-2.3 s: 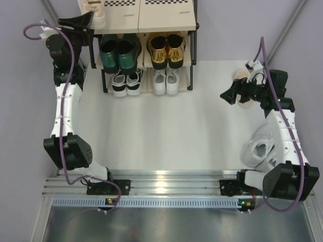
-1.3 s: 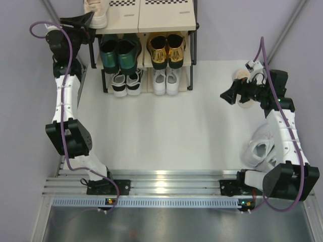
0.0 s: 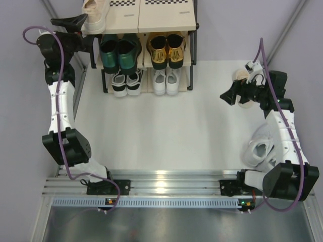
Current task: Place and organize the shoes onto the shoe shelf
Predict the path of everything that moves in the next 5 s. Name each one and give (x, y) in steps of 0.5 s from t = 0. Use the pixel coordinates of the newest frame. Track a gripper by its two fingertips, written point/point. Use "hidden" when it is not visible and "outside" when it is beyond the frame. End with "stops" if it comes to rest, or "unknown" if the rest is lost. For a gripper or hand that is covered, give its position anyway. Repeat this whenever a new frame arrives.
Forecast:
beige sneaker: (244, 88) (244, 88) (244, 88) (244, 88) (241, 89) (230, 91) (217, 92) (204, 93) (203, 96) (196, 99) (175, 97)
left gripper: (88, 14)/(94, 35) (87, 29)/(91, 48) (99, 69)/(96, 83) (128, 103)/(122, 113) (164, 114)/(157, 121) (198, 120)/(193, 123) (205, 116)/(199, 116) (211, 113)/(205, 110) (207, 110)/(202, 109) (195, 111)/(191, 112) (172, 108)/(167, 112)
right gripper: (220, 97)/(225, 99) (225, 94)/(231, 93) (240, 87)/(247, 84) (250, 87)/(255, 87) (245, 93)/(249, 91) (237, 95)/(241, 94) (224, 99)/(228, 100) (212, 102)/(216, 105) (210, 104)/(214, 108) (204, 108)/(209, 110) (203, 110)/(208, 108)

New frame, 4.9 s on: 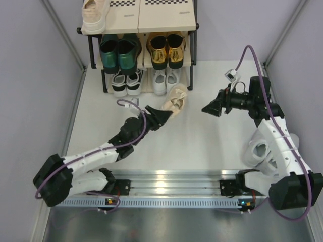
beige sneaker: (175, 101) (174, 75) (152, 22) (126, 14) (119, 11) stops
left gripper: (173, 111)/(168, 115) (168, 89)/(162, 96) (147, 39)/(142, 53) (128, 23)/(128, 41) (121, 17)/(122, 35) (119, 18)/(121, 36) (114, 14)/(117, 36) (111, 15)/(116, 38) (110, 22)/(113, 44) (118, 58)/(114, 74) (134, 106)/(127, 118)
right gripper: (201, 110)/(207, 109) (207, 107)/(213, 106) (211, 106)/(217, 105) (211, 106)/(217, 105) (211, 106)/(217, 105) (211, 106)/(217, 105) (212, 105)/(218, 105) (213, 105)/(218, 105) (213, 106)/(219, 106) (218, 104)/(224, 103) (245, 118)/(253, 119)

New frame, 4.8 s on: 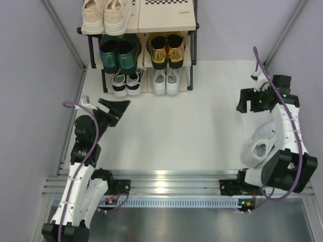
large white sneaker: (261, 144) (261, 144) (261, 144) (260, 144) (242, 129) (216, 120) (194, 124) (175, 125) (169, 122) (168, 119) (167, 117)
left gripper: (130, 101)/(122, 114) (145, 115)/(139, 124) (165, 123)/(156, 130) (170, 125)/(160, 131) (179, 122)/(171, 126) (181, 118)/(174, 123) (176, 116)/(167, 124) (167, 113)/(157, 124) (161, 109)/(151, 122) (161, 106)/(151, 120) (161, 105)/(151, 120)
right gripper: (236, 109)/(242, 112) (259, 134)/(269, 132) (264, 146)/(273, 144) (264, 147)/(270, 146) (249, 134)/(253, 134) (227, 127)/(231, 122) (211, 131)/(212, 118) (200, 135)/(196, 114) (197, 143)/(188, 119) (194, 146)/(186, 121) (188, 142)/(182, 121)

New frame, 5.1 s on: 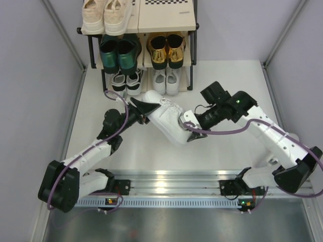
large white sneaker: (167, 117) (167, 116) (167, 114) (167, 110) (165, 106) (162, 101) (160, 97) (158, 93) (158, 92) (159, 89) (161, 79)
left gripper: (161, 105)/(151, 120) (161, 103)/(150, 119) (161, 102)/(150, 117) (160, 96)/(150, 113) (158, 92)/(149, 111) (155, 88)/(148, 108) (152, 85)/(146, 106) (149, 82)/(145, 104) (147, 81)/(145, 102) (144, 79)/(145, 97) (143, 77)/(147, 87)
right gripper: (187, 141)/(182, 121) (189, 136)/(189, 118) (191, 130)/(198, 114) (184, 130)/(192, 113) (177, 128)/(187, 112) (170, 124)/(183, 109) (165, 119)/(180, 105) (162, 114)/(179, 101) (164, 108)/(180, 96) (167, 101)/(182, 91) (170, 89)/(185, 80)

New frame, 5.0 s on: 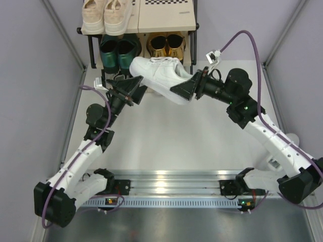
large white sneaker: (161, 79) (163, 69) (163, 56) (163, 44) (167, 25) (170, 21) (160, 17) (156, 10) (156, 7) (155, 7) (153, 10)
left gripper: (143, 77)/(147, 87) (143, 72)/(148, 81) (141, 65)/(145, 73) (145, 43)/(148, 53) (156, 24)/(158, 37) (153, 27)/(154, 42) (134, 51)/(134, 62) (129, 72)/(126, 83) (122, 83)/(119, 93) (120, 88)/(118, 97) (119, 90)/(117, 99)
right gripper: (170, 89)/(185, 80) (172, 78)/(187, 70) (177, 64)/(191, 57) (179, 49)/(193, 44) (180, 31)/(195, 27) (176, 28)/(192, 23) (160, 27)/(176, 22) (153, 23)/(169, 19) (150, 18)/(166, 16) (149, 18)/(165, 16) (141, 18)/(165, 17)

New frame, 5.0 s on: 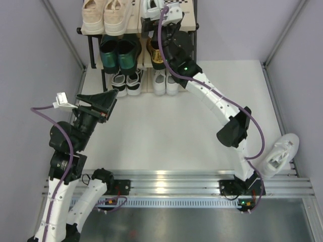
left gripper: (119, 90)/(117, 99) (119, 90)/(118, 100) (119, 91)/(117, 101) (119, 93)/(115, 102) (119, 95)/(114, 104) (122, 99)/(117, 108) (124, 100)/(118, 111) (124, 101)/(118, 111) (124, 101)/(118, 111) (133, 104)/(126, 114) (144, 108)/(136, 118)
right gripper: (141, 18)/(165, 17) (139, 19)/(166, 17) (137, 21)/(167, 16) (142, 23)/(165, 9) (146, 28)/(162, 8) (146, 43)/(154, 36) (146, 47)/(150, 45) (147, 39)/(151, 38) (149, 36)/(152, 35) (179, 63)/(185, 61) (219, 99)/(228, 97)

